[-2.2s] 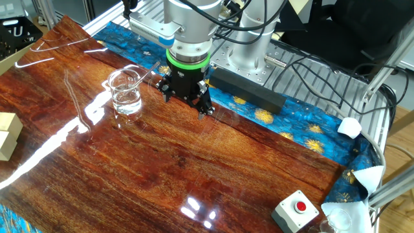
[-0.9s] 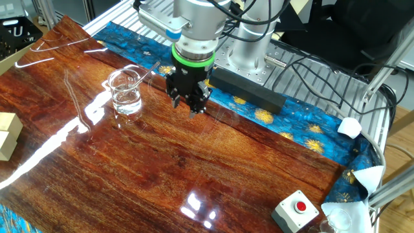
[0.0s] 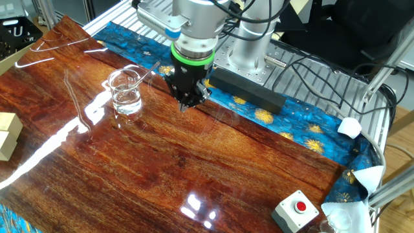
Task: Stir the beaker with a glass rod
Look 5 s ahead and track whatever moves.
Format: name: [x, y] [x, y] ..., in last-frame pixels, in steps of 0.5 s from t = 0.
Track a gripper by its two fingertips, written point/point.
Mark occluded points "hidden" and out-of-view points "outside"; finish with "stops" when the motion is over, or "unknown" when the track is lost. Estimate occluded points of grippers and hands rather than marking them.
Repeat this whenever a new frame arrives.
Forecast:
gripper: [184, 109]/[184, 109] [182, 103]/[182, 103] [180, 95]/[180, 95] [176, 90]/[176, 90] [172, 88]/[169, 86] [171, 89]/[158, 77] [170, 87]/[152, 71] [166, 85]/[148, 69] [163, 83]/[145, 67] [160, 80]/[141, 65] [159, 80]/[141, 66]

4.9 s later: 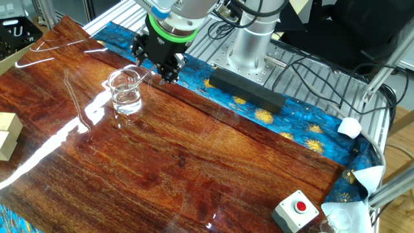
gripper: [160, 81]/[140, 65] [157, 78]/[143, 68] [150, 73]/[150, 73] [150, 74]/[150, 74] [150, 74]/[150, 74] [150, 74]/[150, 74] [150, 73]/[150, 73] [152, 70]/[150, 68] [161, 69]/[144, 54] [160, 68]/[148, 57] [160, 69]/[148, 58]

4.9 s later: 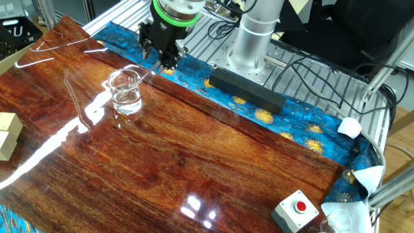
glass stirring rod: [138, 83] [138, 83] [138, 83] [138, 83] [138, 83] [138, 83] [138, 83] [138, 82] [138, 80] [138, 77] [136, 74]
gripper: [159, 68]/[147, 58] [160, 69]/[149, 59] [160, 71]/[149, 60] [158, 75]/[148, 65] [157, 77]/[147, 66] [156, 77]/[146, 67] [154, 75]/[148, 68] [151, 72]/[149, 70] [150, 70]/[148, 68] [146, 65]/[144, 63] [141, 59]/[139, 57]

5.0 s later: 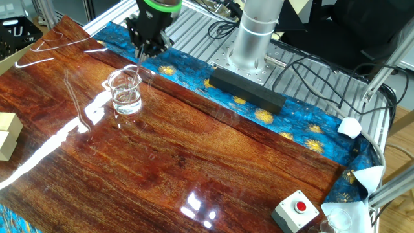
glass stirring rod: [136, 74] [133, 71] [131, 69] stops
gripper: [141, 59]/[139, 57] [136, 53]/[134, 52] [131, 48]/[129, 47] [129, 46]/[127, 45] [127, 45]/[125, 44] stops

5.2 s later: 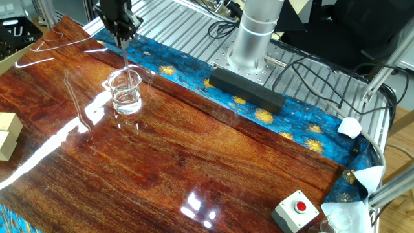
glass stirring rod: [128, 69] [129, 69] [129, 69] [129, 69] [129, 70] [129, 72] [126, 75] [122, 77] [116, 76] [120, 75] [125, 73]
gripper: [124, 46]/[122, 45] [124, 46]/[122, 45] [124, 46]/[122, 45] [124, 46]/[123, 45] [124, 47]/[122, 45] [122, 52]/[120, 51] [118, 54]/[116, 53] [113, 56]/[111, 55] [106, 52]/[104, 51] [108, 44]/[106, 43] [118, 45]/[116, 44]

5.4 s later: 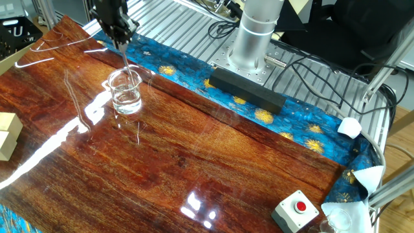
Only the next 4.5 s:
glass stirring rod: [129, 72] [125, 74] [119, 77] [114, 78] [116, 72] [121, 70] [123, 72] [124, 74] [124, 77] [119, 88]
gripper: [122, 51]/[120, 50] [117, 59]/[116, 58] [109, 59]/[107, 58] [106, 54]/[104, 53] [110, 47]/[107, 46] [114, 47]/[112, 46] [117, 49]/[115, 48] [120, 51]/[118, 50] [122, 53]/[118, 50] [127, 55]/[115, 48]

